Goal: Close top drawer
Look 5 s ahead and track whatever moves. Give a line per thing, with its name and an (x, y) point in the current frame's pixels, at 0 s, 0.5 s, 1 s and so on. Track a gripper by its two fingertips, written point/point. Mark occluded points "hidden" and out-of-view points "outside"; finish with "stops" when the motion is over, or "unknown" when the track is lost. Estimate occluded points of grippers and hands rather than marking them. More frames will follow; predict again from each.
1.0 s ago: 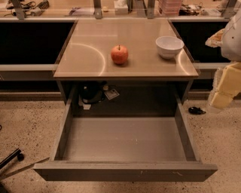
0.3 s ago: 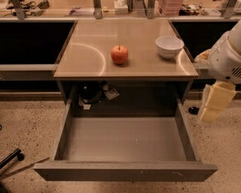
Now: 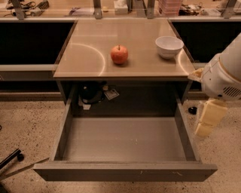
grey top drawer: (125, 132) (125, 132) (125, 132) (125, 132) (125, 132) (125, 132) (125, 132) (125, 132) (125, 132) (125, 129) (125, 121)
robot gripper with yellow fingers: (188, 77)/(198, 139) (185, 88)/(195, 148) (183, 100)/(194, 166) (178, 116)/(191, 187) (164, 134)/(180, 191) (150, 146)/(168, 191) (143, 147)/(160, 191) (148, 156)/(165, 191) (153, 171)/(169, 191) (143, 172)/(158, 191) (129, 162)/(140, 191)

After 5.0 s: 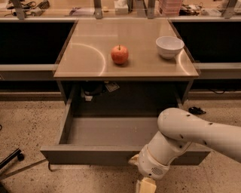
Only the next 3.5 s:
grey top drawer: (125, 121) (125, 121) (125, 117) (125, 108) (125, 102) (125, 100) (124, 95) (124, 93)
robot gripper with yellow fingers: (129, 162)/(140, 191) (129, 160)/(139, 191) (129, 154)/(138, 191) (132, 140)/(139, 183) (135, 128)/(141, 170) (133, 122)/(140, 162) (130, 114)/(136, 152) (136, 111)/(142, 143)

